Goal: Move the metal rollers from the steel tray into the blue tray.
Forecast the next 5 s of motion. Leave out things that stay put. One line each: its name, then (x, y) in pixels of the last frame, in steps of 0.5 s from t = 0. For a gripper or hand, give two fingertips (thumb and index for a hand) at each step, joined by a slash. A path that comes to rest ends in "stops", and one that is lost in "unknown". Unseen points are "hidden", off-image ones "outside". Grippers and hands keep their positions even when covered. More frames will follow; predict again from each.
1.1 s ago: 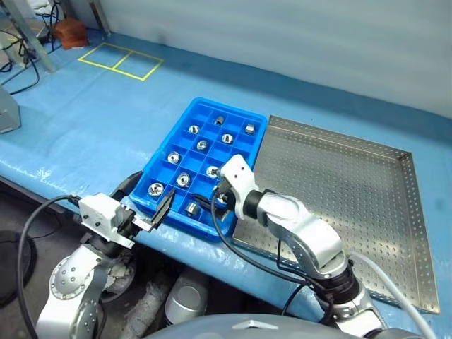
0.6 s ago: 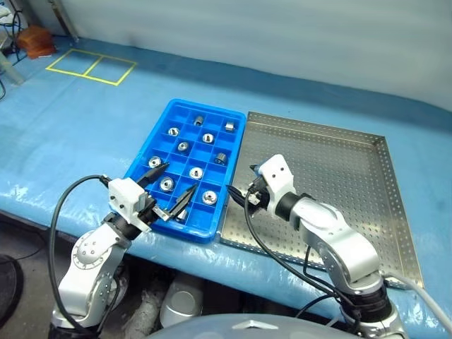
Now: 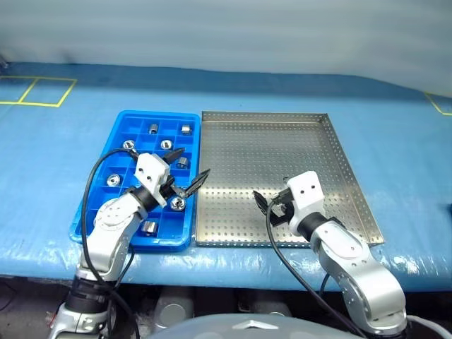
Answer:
metal roller: hidden hidden hidden hidden hidden (152, 186) (181, 186) (229, 187) (249, 188) stops
left gripper: (185, 148)/(210, 169) (189, 147)/(213, 167) (191, 150)/(215, 171) (194, 153)/(217, 174) (195, 156)/(216, 177) (199, 159)/(219, 182) (202, 164)/(222, 188) (204, 167)/(224, 192) (204, 168)/(224, 194) (203, 168)/(222, 193) (199, 167)/(220, 190)
right gripper: (254, 191)/(285, 179) (257, 191)/(289, 180) (257, 190)/(290, 181) (257, 190)/(290, 181) (257, 190)/(290, 181) (258, 190)/(290, 181) (257, 190)/(290, 181) (257, 191)/(289, 181) (253, 190)/(283, 182) (246, 187)/(267, 182) (241, 186)/(258, 182)
human hand: outside (331, 163)/(317, 153) (239, 171)/(228, 163) (146, 179)/(139, 173) (149, 181)/(142, 175) (151, 182)/(144, 177) (182, 186)/(172, 179) (232, 191)/(221, 180) (254, 181)/(246, 169) outside outside

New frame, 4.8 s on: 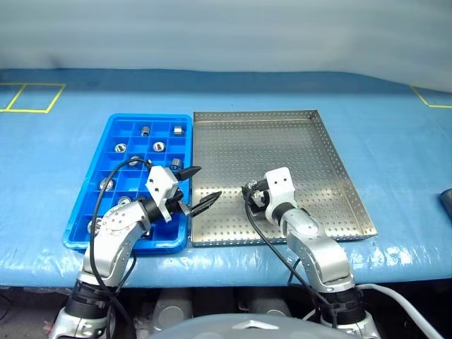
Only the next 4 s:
metal roller: (251, 187) (251, 184) (226, 156) (205, 154) (208, 155) (215, 167) hidden hidden hidden
left gripper: (201, 167)/(222, 191) (195, 167)/(218, 189) (158, 164)/(188, 182) (137, 169)/(171, 183) (143, 165)/(177, 180) (150, 162)/(184, 177) (167, 153)/(198, 169) (186, 142)/(214, 160) (197, 136)/(222, 154)
right gripper: (242, 186)/(259, 182) (241, 185)/(257, 181) (219, 161)/(233, 154) (199, 160)/(212, 151) (201, 162)/(215, 152) (205, 169)/(222, 161) (221, 174)/(243, 165) (241, 178)/(269, 166) (254, 182)/(286, 169)

